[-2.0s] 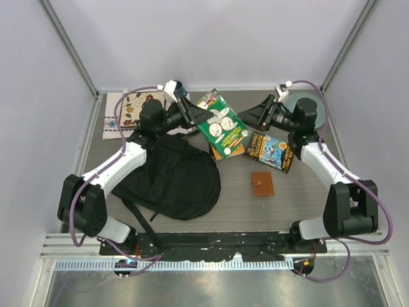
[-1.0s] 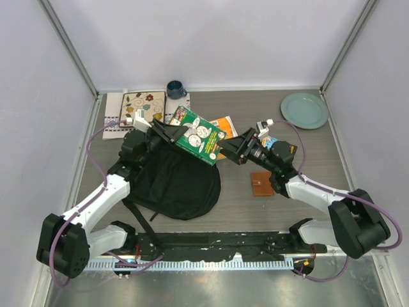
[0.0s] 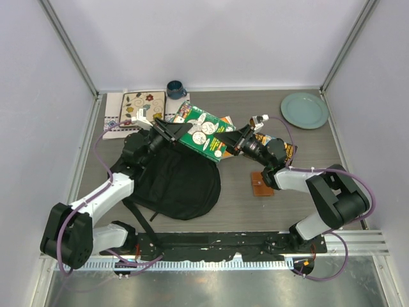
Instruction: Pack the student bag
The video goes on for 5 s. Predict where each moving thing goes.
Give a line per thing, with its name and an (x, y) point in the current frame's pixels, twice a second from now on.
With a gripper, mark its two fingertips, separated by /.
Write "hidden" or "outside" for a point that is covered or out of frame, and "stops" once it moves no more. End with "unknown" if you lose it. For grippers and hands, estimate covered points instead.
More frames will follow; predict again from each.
green book: (203, 132) (235, 144) (256, 152) (257, 154) (256, 154) (251, 153) (233, 163) (213, 175) (197, 175) (184, 169) hidden
robot's left gripper: (190, 127)/(191, 125) (191, 149)/(207, 145) (200, 177)/(215, 180) (208, 183)/(218, 186) (214, 185)/(214, 185) (202, 165)/(202, 165) (186, 152)/(186, 152) (188, 150)/(188, 150) (191, 148)/(191, 148) (194, 146)/(194, 146) (195, 144)/(195, 144)
robot's right gripper: (214, 135)/(214, 137) (241, 139)/(242, 141) (261, 156)/(265, 159) (261, 154)/(265, 157) (261, 155)/(264, 157) (258, 153)/(262, 155) (243, 159)/(245, 161) (222, 175)/(224, 177) (206, 174)/(208, 176) (191, 167)/(193, 169) (173, 165)/(176, 167)

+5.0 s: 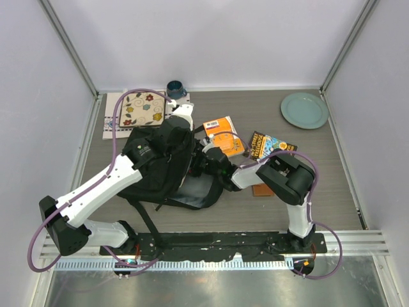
robot's left gripper: (195, 144)/(195, 144) (194, 144)/(194, 144) (191, 144)/(191, 144) (191, 144)/(191, 144) (193, 147)/(193, 147) (192, 148)/(196, 148) (194, 141)/(216, 144) (200, 125)/(219, 122) (204, 126)/(221, 122) (206, 134)/(222, 129) (210, 134)/(222, 129)
robot's right gripper: (173, 165)/(176, 167) (170, 168)/(177, 171) (180, 172)/(194, 176) (178, 175)/(185, 177) (178, 174)/(188, 177) (205, 162)/(219, 164) (251, 138)/(266, 147) (243, 123)/(255, 132) (236, 120)/(247, 128) (228, 123)/(239, 131) (228, 128)/(234, 132)

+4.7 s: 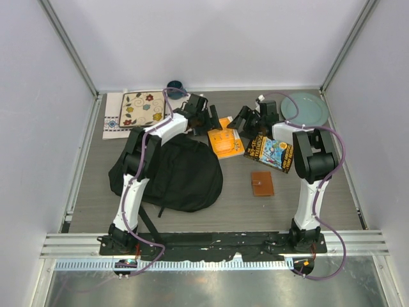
orange book: (224, 138) (224, 136) (226, 130) (228, 111) (227, 122) (226, 129) (214, 131) (196, 129) stops
robot's left gripper: (209, 134)/(223, 129) (211, 134)/(222, 129) (207, 132)/(221, 127) (187, 110)/(205, 105) (200, 116)/(212, 111) (212, 119)/(218, 115) (209, 122)/(210, 122) (181, 120)/(183, 119) (182, 119)/(183, 118) (183, 123)/(184, 122) (183, 124)/(184, 123)
robot's right gripper: (228, 127)/(239, 134) (226, 128)/(231, 132) (231, 129)/(231, 129) (236, 107)/(236, 107) (235, 118)/(235, 118) (233, 125)/(233, 125) (235, 123)/(236, 132) (230, 144)/(240, 151) (205, 155)/(212, 163) (201, 147)/(204, 155) (202, 143)/(205, 147)

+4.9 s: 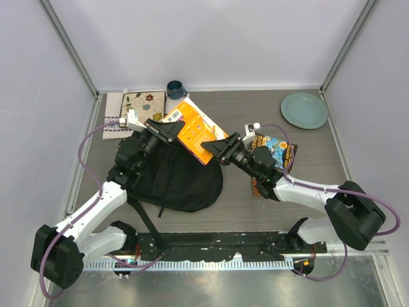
orange book: (195, 130) (201, 133) (210, 134) (241, 136) (267, 139) (268, 142) (266, 144) (265, 144) (261, 146) (246, 156) (218, 170)
robot's left gripper: (183, 123)/(184, 123) (186, 127)/(186, 126) (182, 138)/(193, 130) (188, 146)/(207, 144) (205, 157)/(226, 165) (208, 172)/(222, 179) (213, 178)/(221, 182) (217, 179)/(217, 179) (212, 176)/(212, 176) (189, 152)/(189, 152) (187, 145)/(187, 145)
robot's right gripper: (202, 143)/(205, 147) (204, 140)/(206, 142) (216, 141)/(218, 141) (245, 144)/(248, 145) (269, 146)/(272, 148) (268, 149)/(271, 150) (266, 150)/(269, 151) (266, 150)/(269, 151) (264, 152)/(267, 153) (252, 157)/(255, 158) (226, 173)/(228, 173)

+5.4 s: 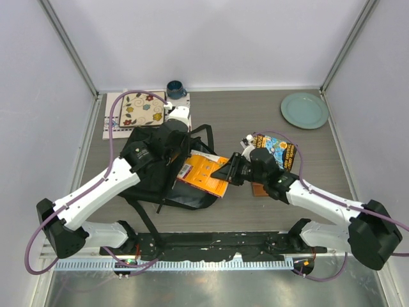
orange book: (204, 173) (191, 172) (181, 170) hidden (174, 170) hidden hidden hidden hidden hidden hidden
robot's left gripper: (189, 144)/(189, 144) (189, 145)/(189, 145) (189, 143)/(189, 143) (189, 141)/(189, 141) (187, 140)/(187, 140) (187, 140)/(187, 140) (188, 140)/(188, 140) (189, 140)/(189, 140) (192, 142)/(192, 142) (193, 143)/(193, 143) (199, 148)/(199, 148)
robot's right gripper: (212, 175)/(213, 176) (195, 174)/(197, 175) (187, 172)/(189, 173) (175, 170)/(177, 171) (179, 173)/(190, 178) (183, 177)/(192, 180) (166, 164)/(173, 167) (177, 172)/(188, 175) (162, 164)/(171, 168) (184, 167)/(196, 170) (221, 160)/(236, 166)

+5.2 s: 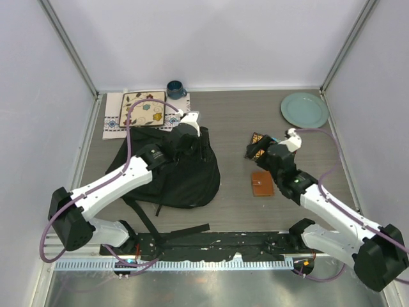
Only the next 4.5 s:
black and blue Treehouse book: (270, 152) (270, 152) (270, 151) (269, 151) (266, 150) (266, 150) (264, 145) (255, 133) (229, 134) (225, 132)
robot's left gripper: (201, 152)/(213, 153) (208, 142)/(230, 144) (242, 140)/(261, 144) (247, 147)/(263, 148) (247, 145)/(255, 145) (247, 145)/(252, 145) (238, 146)/(255, 148) (203, 127)/(222, 126) (188, 136)/(206, 131) (190, 147)/(204, 138)
robot's right gripper: (249, 146)/(264, 156) (282, 145)/(295, 160) (290, 150)/(301, 166) (284, 146)/(294, 159) (285, 156)/(287, 159) (282, 155)/(283, 158) (284, 150)/(284, 150) (277, 137)/(277, 138) (250, 137)/(251, 138) (245, 137)/(246, 138)

